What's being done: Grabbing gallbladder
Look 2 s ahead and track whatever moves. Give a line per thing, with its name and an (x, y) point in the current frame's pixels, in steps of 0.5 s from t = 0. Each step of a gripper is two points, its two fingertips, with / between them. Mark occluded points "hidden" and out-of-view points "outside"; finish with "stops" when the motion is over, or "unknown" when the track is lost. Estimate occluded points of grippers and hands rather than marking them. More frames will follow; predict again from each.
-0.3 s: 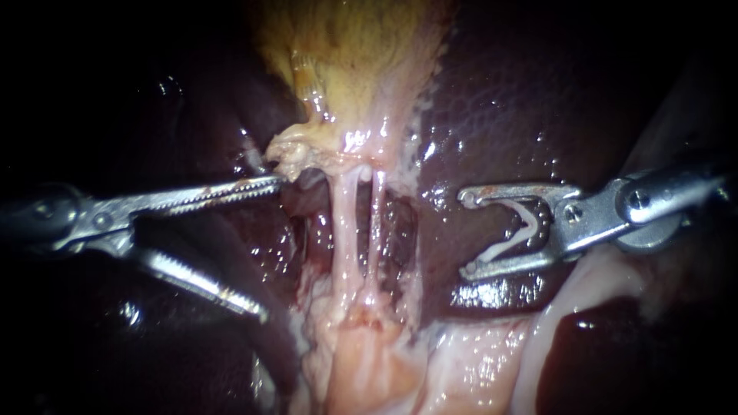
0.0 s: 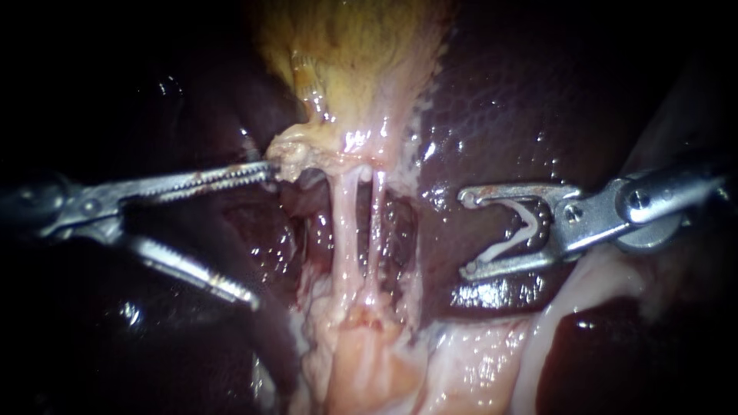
left gripper: (273, 169)/(257, 303) (298, 146)/(297, 220) (308, 131)/(314, 161) (287, 121)/(289, 136) (265, 106)/(268, 119)

